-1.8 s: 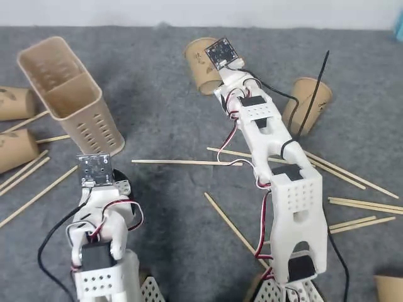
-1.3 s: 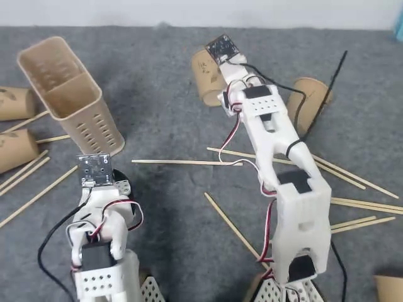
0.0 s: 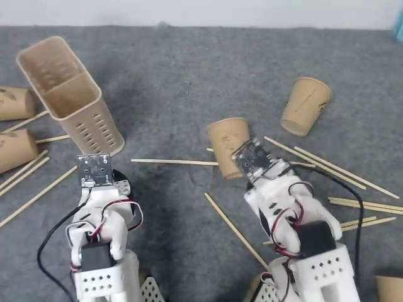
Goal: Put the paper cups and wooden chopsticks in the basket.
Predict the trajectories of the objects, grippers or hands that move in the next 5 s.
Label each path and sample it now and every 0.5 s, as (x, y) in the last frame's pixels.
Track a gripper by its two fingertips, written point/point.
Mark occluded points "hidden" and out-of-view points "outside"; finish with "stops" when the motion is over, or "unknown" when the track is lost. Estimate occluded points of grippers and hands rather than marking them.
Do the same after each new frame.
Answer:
brown paper cup: (231, 147) (246, 146) (245, 146) (244, 152) (251, 169) (262, 177) (267, 178) stops
right gripper: (250, 182)/(256, 178) (234, 122)/(246, 118) (234, 114)/(244, 111) (239, 123)/(247, 121) (248, 153)/(256, 151) (275, 172)/(284, 169) (319, 189)/(328, 188) (369, 239)/(378, 242) (388, 269)/(398, 277) (388, 274)/(399, 287) (388, 278)/(401, 296)

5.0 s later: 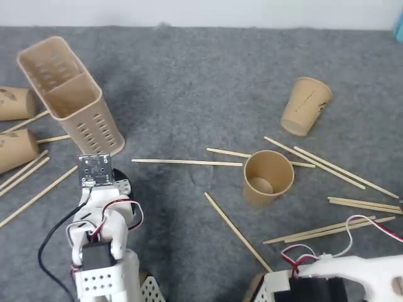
brown paper cup: (395, 292) (393, 284) (393, 276) (394, 274) (394, 274) (394, 274) (394, 274) (394, 274) (394, 274) (394, 268) (392, 238)
right gripper: (388, 278)/(401, 296) (383, 270)/(393, 279) (383, 238)/(392, 244) (390, 239)/(399, 250) (390, 259)/(400, 274) (385, 271)/(397, 284) (385, 269)/(395, 281) (385, 272)/(394, 281) (386, 274)/(394, 280) (390, 267)/(396, 272) (390, 235)/(397, 239)

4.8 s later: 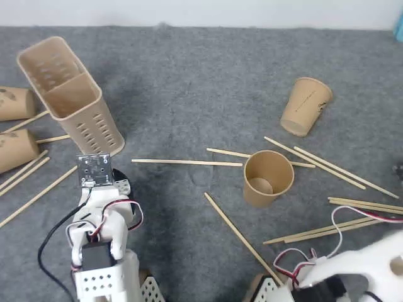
brown paper cup: (395, 259) (381, 215) (363, 177) (336, 181) (348, 185) stops
left gripper: (108, 170)/(113, 170) (108, 170)/(113, 170) (108, 170)/(113, 170) (108, 170)/(113, 170) (108, 170)/(113, 170) (108, 170)/(113, 170) (94, 148)/(99, 148) (74, 105)/(85, 105) (71, 74)/(99, 77) (74, 78)/(103, 83) (89, 86)/(119, 96)
right gripper: (390, 257)/(397, 262) (383, 215)/(390, 216) (372, 180)/(378, 179) (346, 177)/(352, 175) (343, 179)/(356, 176) (341, 214)/(348, 215) (331, 225)/(336, 225) stops

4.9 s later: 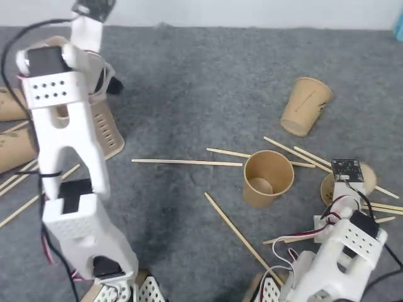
beige perforated basket: (74, 101) (74, 101) (90, 93) (111, 100) (131, 108) (145, 107) (150, 104) stops
left gripper: (87, 79)/(121, 89) (98, 115)/(112, 123) (126, 102)/(134, 103) (144, 102)/(152, 102) (161, 102)/(169, 102) (173, 98)/(181, 98) (173, 85)/(189, 87) (161, 78)/(200, 82) (93, 98)/(128, 96) (57, 163)/(77, 154) (82, 193)/(91, 190)
right gripper: (330, 226)/(336, 226) (330, 226)/(336, 226) (330, 226)/(336, 226) (330, 226)/(336, 226) (330, 226)/(336, 226) (330, 226)/(336, 226) (330, 226)/(336, 226) (330, 226)/(336, 226) (330, 226)/(336, 226) (325, 212)/(332, 212) (291, 178)/(306, 176)

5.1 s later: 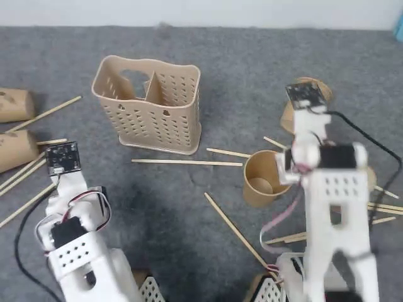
brown paper cup: (267, 178) (267, 170) (261, 122) (216, 65) (173, 78) (172, 87) (171, 91) stops
brown paper cup: (306, 106) (306, 106) (306, 106) hidden (306, 106) (306, 106) (306, 106) (306, 106) (303, 112) (297, 126) (295, 142)
right gripper: (285, 171)/(300, 169) (282, 165)/(295, 163) (282, 123)/(288, 123) (241, 66)/(247, 65) (189, 67)/(196, 63) (187, 76)/(196, 71) (219, 71)/(235, 66) (301, 70)/(315, 71) (312, 82)/(324, 85) (301, 100)/(311, 102) (291, 121)/(302, 121)

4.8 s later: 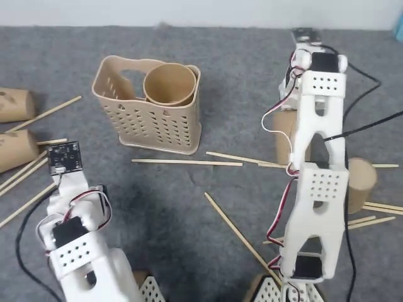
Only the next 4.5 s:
brown paper cup: (293, 137) (298, 150) (301, 185) (273, 200) (273, 200) (273, 199) (270, 193) (240, 158) (202, 116) (165, 74)
right gripper: (289, 112)/(300, 113) (295, 134)/(305, 133) (307, 159)/(318, 157) (311, 176)/(322, 174) (289, 213)/(298, 196) (279, 217)/(285, 202) (280, 205)/(286, 199) (252, 162)/(258, 158) (217, 112)/(223, 108) (182, 62)/(187, 57)

